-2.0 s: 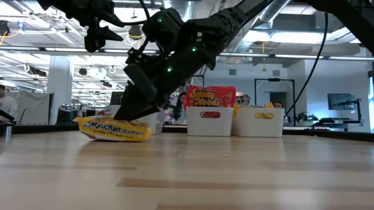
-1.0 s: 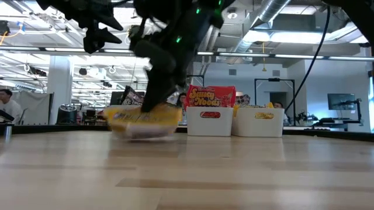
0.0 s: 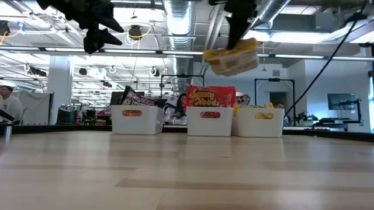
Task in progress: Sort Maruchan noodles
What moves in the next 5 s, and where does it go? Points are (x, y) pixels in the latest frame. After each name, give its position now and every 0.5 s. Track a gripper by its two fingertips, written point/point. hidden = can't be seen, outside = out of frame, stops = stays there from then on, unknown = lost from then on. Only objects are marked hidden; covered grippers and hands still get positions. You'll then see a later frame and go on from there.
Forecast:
yellow Maruchan ramen packet: (232, 58) (265, 80) (261, 100) (260, 104) (260, 105) stops
robot's left gripper: (122, 42)/(123, 31) (123, 45)/(125, 35) (123, 49)/(126, 40) (122, 51)/(126, 43) (121, 52)/(126, 44) (121, 52)/(126, 44) (121, 52)/(125, 45) (121, 52)/(125, 45) (119, 55)/(123, 47) stops
robot's right gripper: (226, 50)/(226, 50) (258, 72)/(258, 72) (256, 95)/(256, 95) (256, 102)/(255, 101) (259, 90)/(259, 90) (263, 107)/(263, 107) (262, 106)/(262, 106) (256, 97)/(256, 97) (258, 113)/(258, 113) (255, 91)/(255, 91) (259, 103)/(259, 103)

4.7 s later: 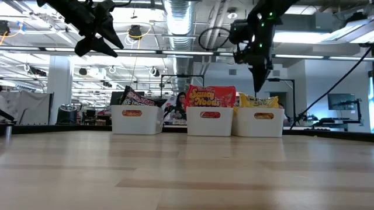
robot's left gripper: (118, 55)/(123, 48) (118, 55)/(123, 47) (119, 47)/(122, 39) (114, 20)/(112, 9) (101, 38)/(95, 26) (100, 65)/(95, 56) (100, 74)/(96, 65) (100, 75)/(96, 69) stops
robot's right gripper: (254, 90)/(254, 90) (257, 101)/(257, 101) (248, 69)/(248, 70) (250, 43)/(251, 44) (251, 27)/(251, 27) (253, 16)/(253, 16) outside (298, 21)/(298, 22) (300, 32)/(300, 33) (293, 52)/(293, 53) (293, 60)/(293, 61)

